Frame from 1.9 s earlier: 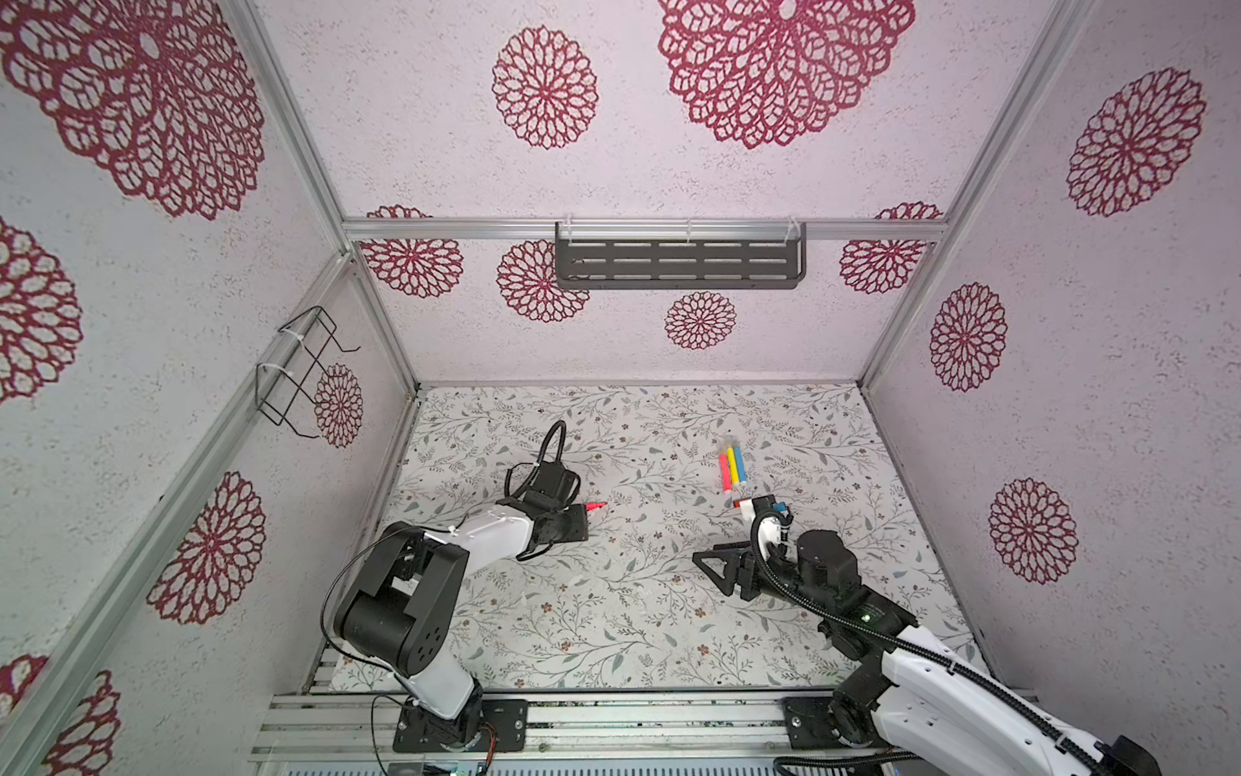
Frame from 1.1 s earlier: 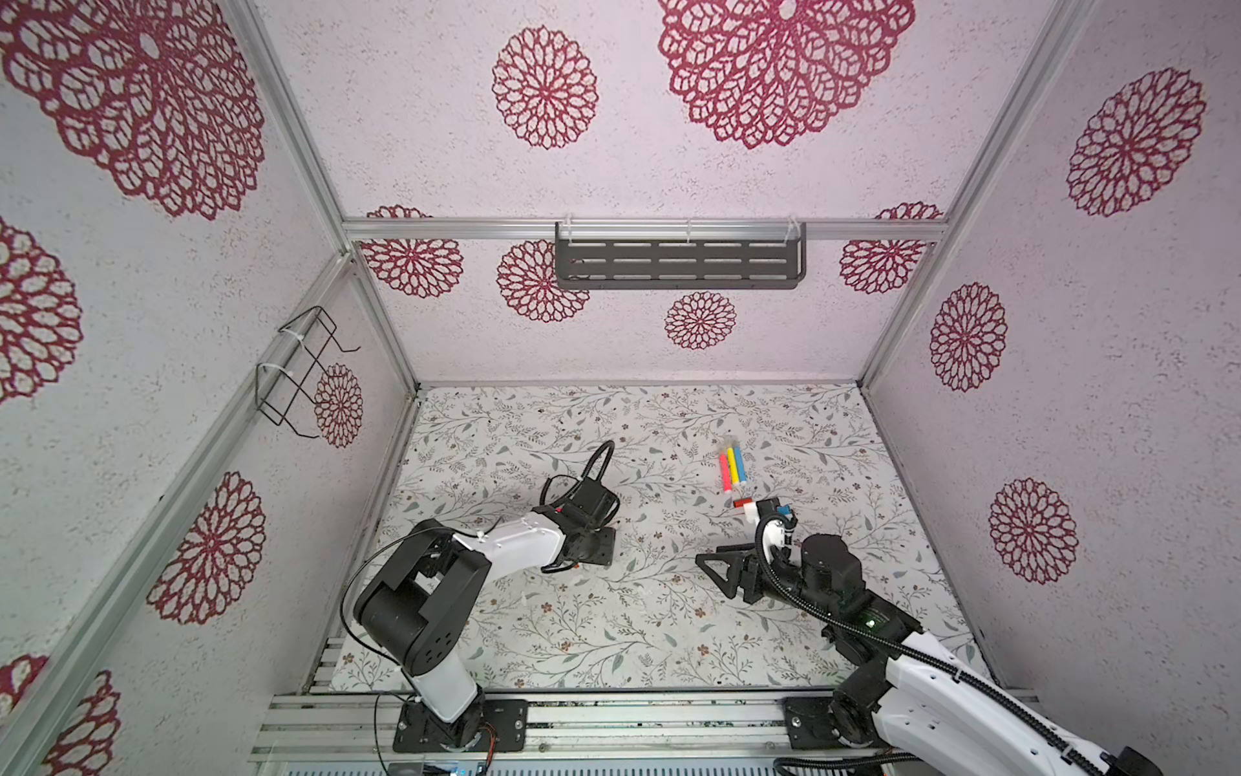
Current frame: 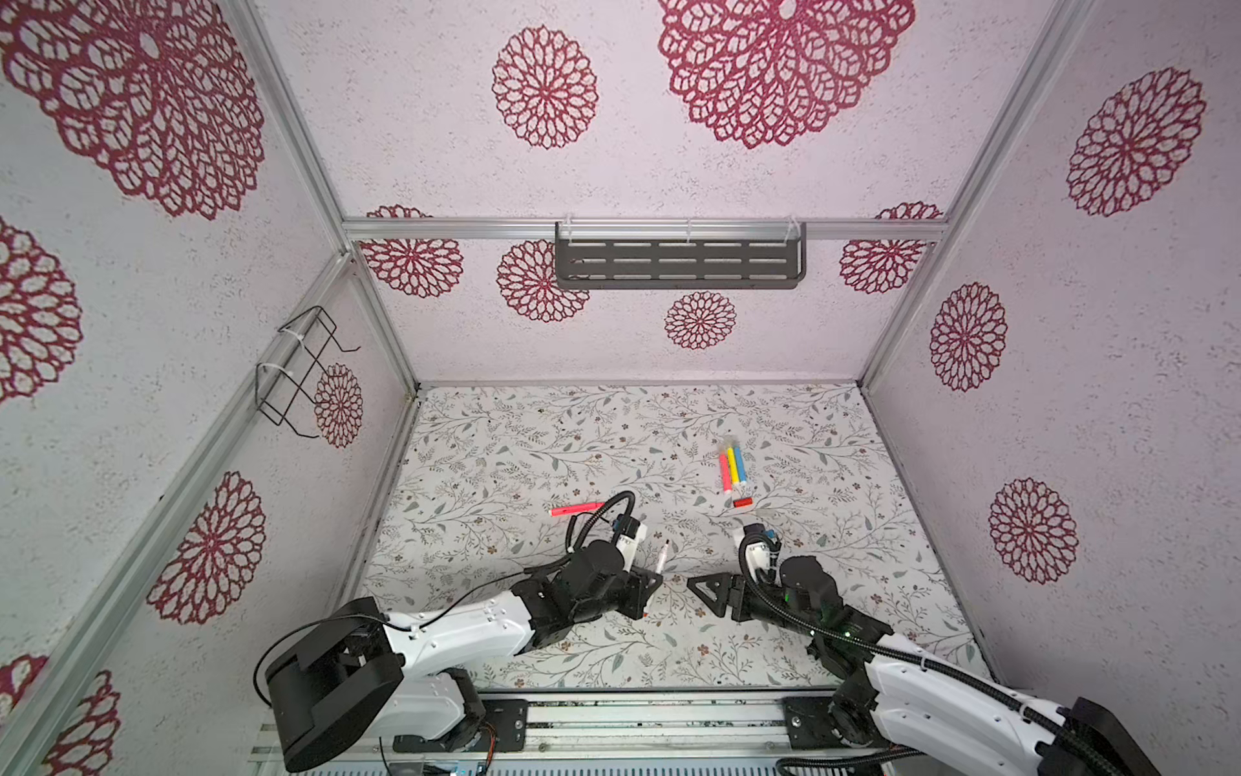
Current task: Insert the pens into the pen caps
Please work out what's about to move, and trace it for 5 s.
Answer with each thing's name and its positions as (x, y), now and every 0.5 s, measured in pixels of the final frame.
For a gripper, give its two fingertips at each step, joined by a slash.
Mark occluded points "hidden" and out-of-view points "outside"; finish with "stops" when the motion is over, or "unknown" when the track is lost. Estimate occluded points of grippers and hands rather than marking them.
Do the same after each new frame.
white pen: (659, 566) (675, 568) (675, 568) (668, 570) (666, 570) (657, 560) (640, 547) (641, 549) (639, 551) (632, 554) (626, 556)
robot's left gripper: (653, 577)/(660, 580) (671, 587)/(678, 590) (672, 583)/(680, 587) (665, 590)/(672, 594) (669, 591)/(677, 596) (653, 574)/(661, 577) (639, 564)/(647, 568) (639, 568)/(646, 571) (637, 570)/(644, 573) (631, 572)/(639, 575) (625, 575)/(632, 578)
robot's right gripper: (688, 583)/(706, 583) (671, 572)/(682, 570) (671, 570)/(675, 569) (662, 570)/(666, 569) (669, 572)/(674, 571) (719, 535)/(746, 540) (738, 503)/(769, 516) (749, 495)/(766, 503) (739, 485)/(759, 495) (739, 487)/(755, 496) (738, 497)/(755, 506)

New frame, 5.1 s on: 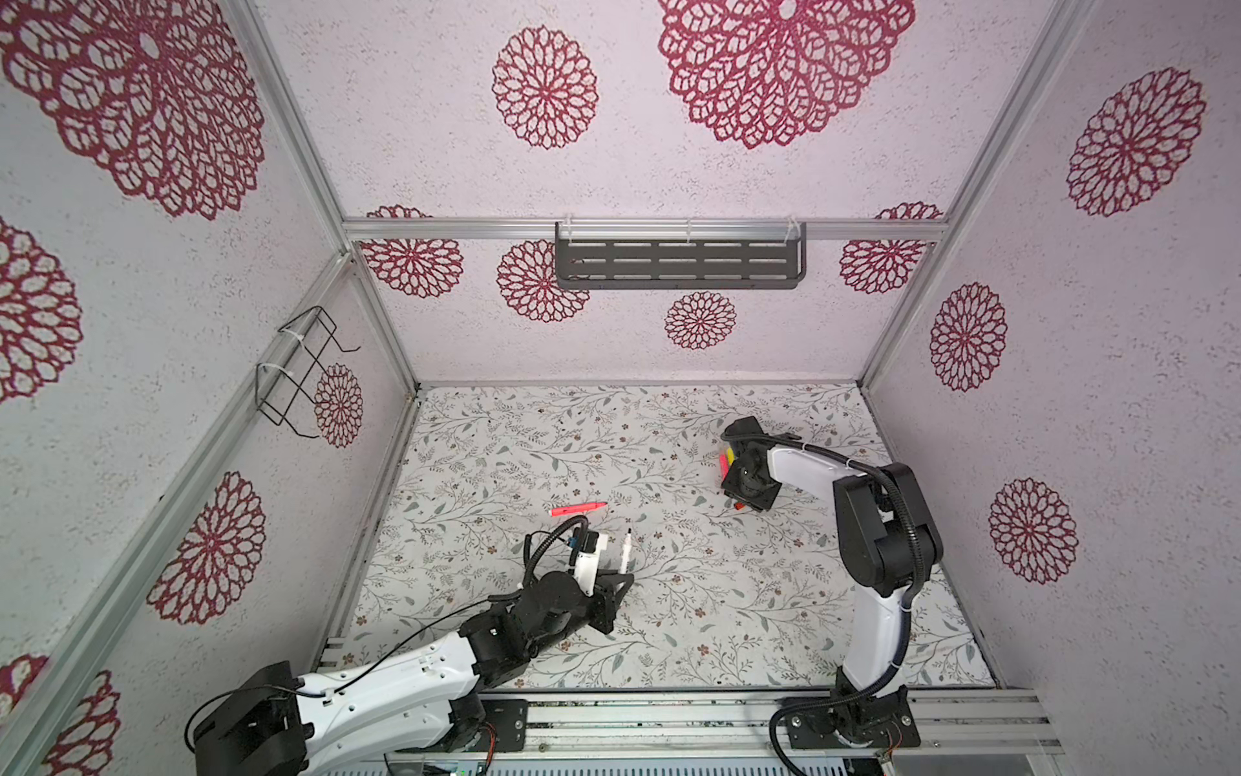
white pen: (624, 557) (631, 557) (638, 557) (644, 555) (648, 551) (651, 546) stops
red pen cap: (743, 502) (724, 505) (705, 507) (688, 508) (673, 506) (660, 505) (657, 509) (652, 513) stops
robot's left gripper: (624, 575)/(631, 578) (620, 574)/(627, 577) (625, 577)/(632, 580) (649, 569)/(656, 572) stops
robot's right gripper: (737, 494)/(753, 502) (738, 503)/(745, 505) (706, 493)/(712, 495) (683, 491)/(686, 490) (667, 490)/(669, 490) (658, 495)/(660, 494) (656, 497)/(657, 496) (651, 501)/(653, 500) (644, 510)/(645, 509) (645, 520)/(647, 517) (639, 544)/(645, 536)

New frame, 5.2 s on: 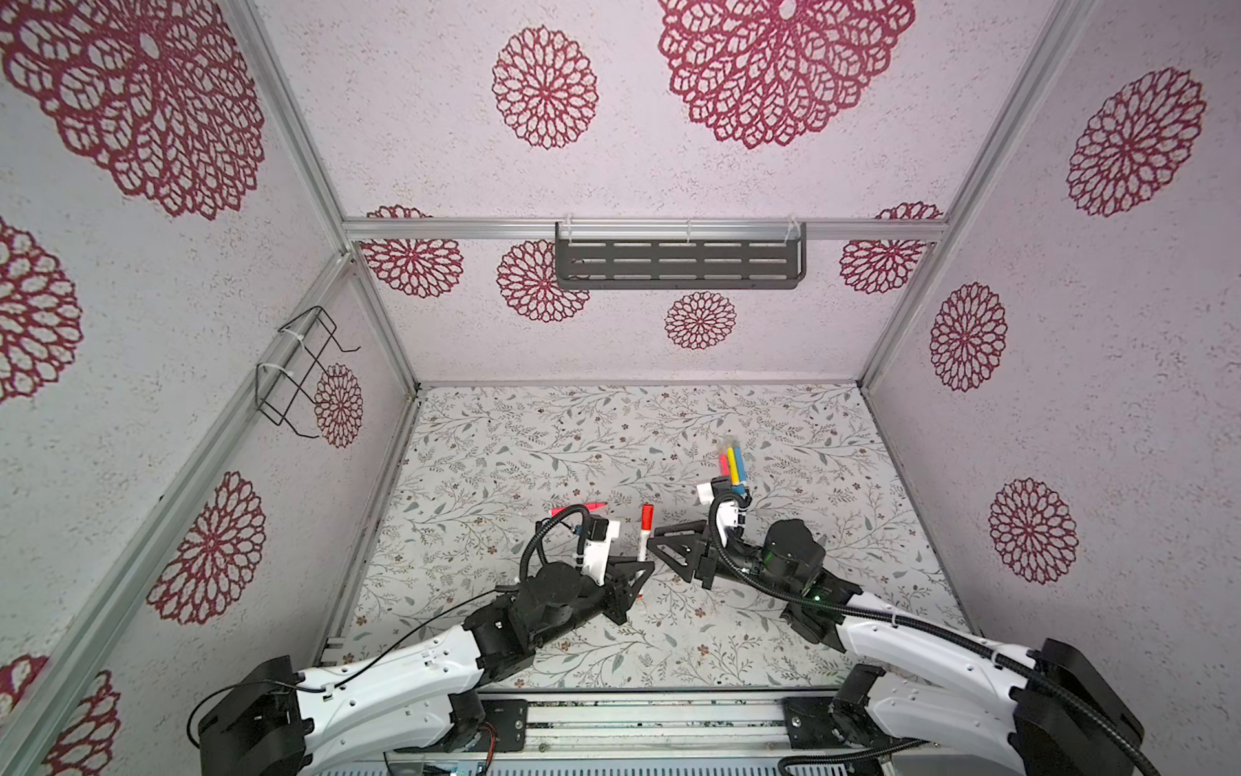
white pen: (644, 539) (648, 547) (653, 549) (650, 553) (645, 558) (640, 563) (637, 566) (633, 568) (630, 568) (632, 531) (652, 535)
red pen cap: (646, 516) (650, 522) (658, 522) (655, 526) (651, 532) (646, 537) (642, 541) (638, 544) (634, 543) (631, 506) (652, 512)
robot's left gripper: (645, 561)/(652, 565) (647, 563)/(654, 566) (654, 567)/(661, 571) (653, 566)/(660, 569) (644, 571)/(651, 575) (640, 579)/(647, 582) (640, 584)/(645, 588) (633, 584)/(639, 587) (632, 584)/(638, 587) (639, 549)/(645, 552) (660, 554)/(666, 559)
robot's right gripper: (647, 544)/(654, 533) (655, 513)/(669, 503) (637, 506)/(653, 499) (642, 507)/(646, 505) (636, 518)/(641, 516) (630, 527)/(635, 524) (630, 533)/(634, 530) (624, 533)/(629, 531) (619, 531)/(625, 529) (656, 548)/(670, 532) (653, 557)/(668, 543)

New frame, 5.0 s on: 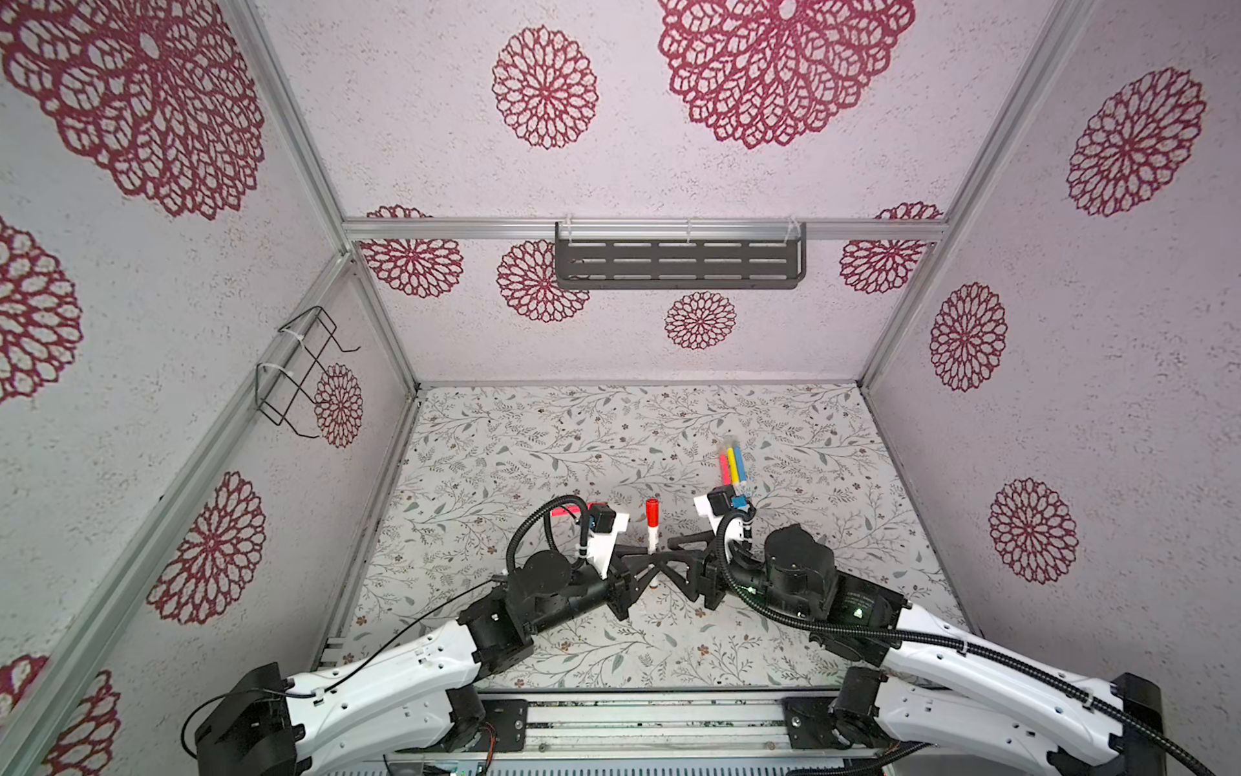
white pen: (652, 535) (656, 538) (659, 539) (655, 537) (663, 529) (671, 522) (676, 515) (692, 506) (702, 499) (710, 492) (718, 484)
robot's left gripper: (660, 554)/(666, 559) (664, 556)/(670, 562) (665, 557)/(671, 562) (660, 557)/(666, 562) (623, 544)/(647, 555) (591, 552)/(619, 560) (569, 559)/(597, 565) stops
robot's right gripper: (653, 557)/(668, 543) (652, 550)/(665, 538) (645, 541)/(654, 534) (643, 540)/(648, 536) (687, 513)/(694, 512) (674, 503)/(681, 503) (666, 492)/(673, 492) (686, 487)/(693, 486) (701, 478)/(708, 478) (707, 469)/(721, 467) (684, 474)/(701, 470)

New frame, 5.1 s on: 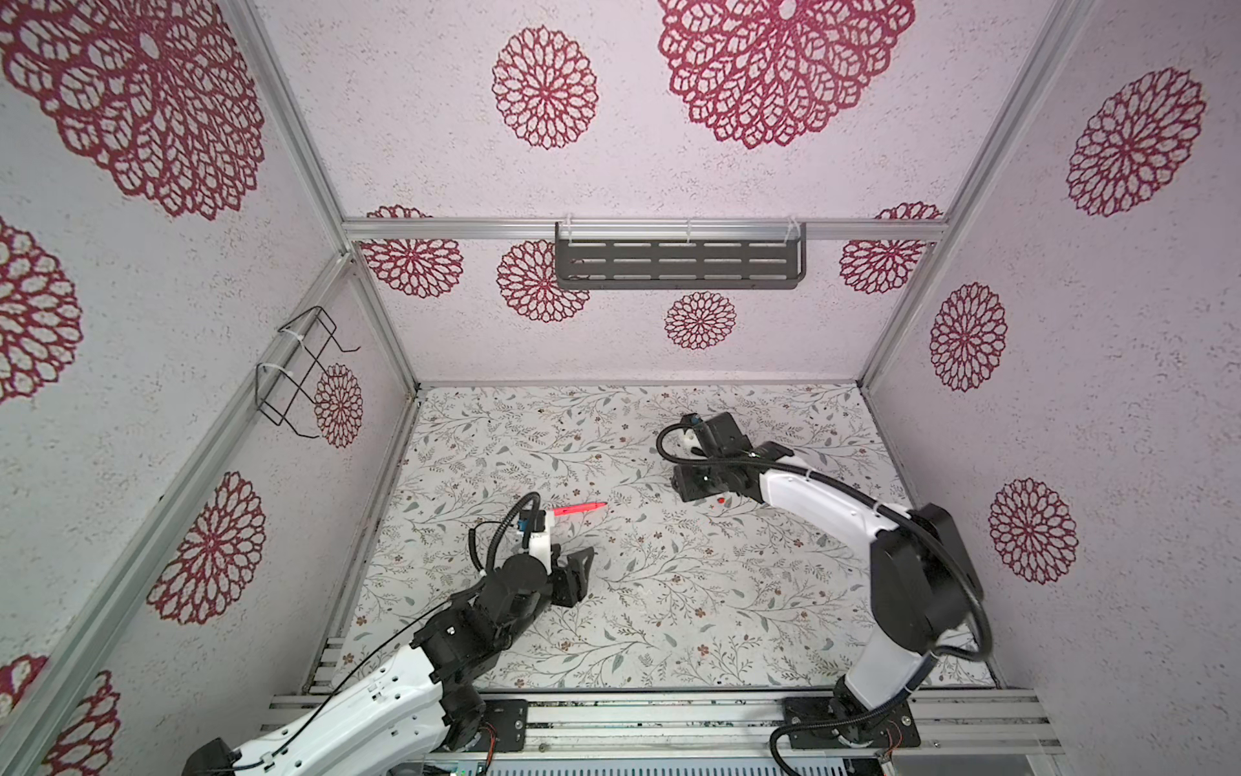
pink highlighter pen: (578, 508) (578, 508) (578, 508) (578, 509) (579, 510) (580, 510) (646, 538) (667, 540) stops
robot's left gripper: (561, 548)/(592, 552) (553, 499)/(582, 495) (557, 503)/(584, 503) (558, 509)/(585, 509) (566, 522)/(589, 524) (581, 523)/(587, 524) (642, 551)/(647, 554) (659, 561)/(664, 563) stops
robot's right gripper: (673, 484)/(694, 479) (667, 533)/(690, 522) (677, 553)/(696, 539) (679, 557)/(698, 544) (684, 550)/(704, 537) (695, 547)/(719, 537) (689, 542)/(709, 537) (673, 539)/(687, 536) (663, 536)/(666, 535) stops

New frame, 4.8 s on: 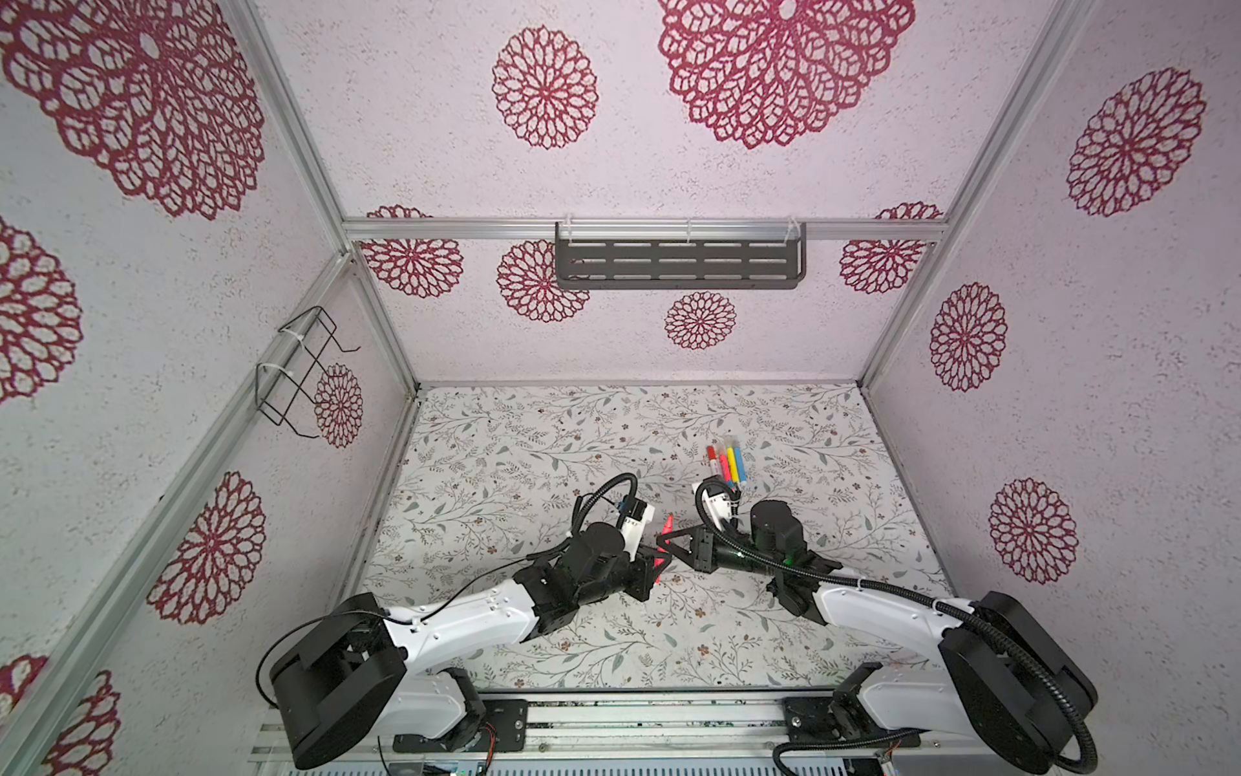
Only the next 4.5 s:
pink highlighter pen: (663, 541) (663, 541) (649, 539) (629, 539) (611, 541) (605, 543) (594, 545) (592, 547) (613, 550) (652, 547)
clear pen cap: hidden hidden hidden hidden (772, 512) (772, 512) (772, 512) (755, 508) (705, 493) (700, 494)
robot's left gripper: (664, 557)/(670, 560) (664, 557)/(670, 560) (652, 554)/(658, 557) (624, 553)/(631, 556) (612, 561)/(618, 563) (606, 561)/(613, 564) (597, 560)/(604, 562) (592, 560)/(599, 562) (614, 567)/(620, 569) (657, 562)/(663, 565)
robot's right gripper: (657, 540)/(660, 540) (658, 538)/(661, 537) (671, 519)/(690, 521) (745, 488)/(785, 518) (764, 490)/(794, 526) (756, 497)/(773, 521) (762, 506)/(769, 515) (756, 512)/(761, 517) (705, 481)/(708, 483) (710, 489)/(712, 489)

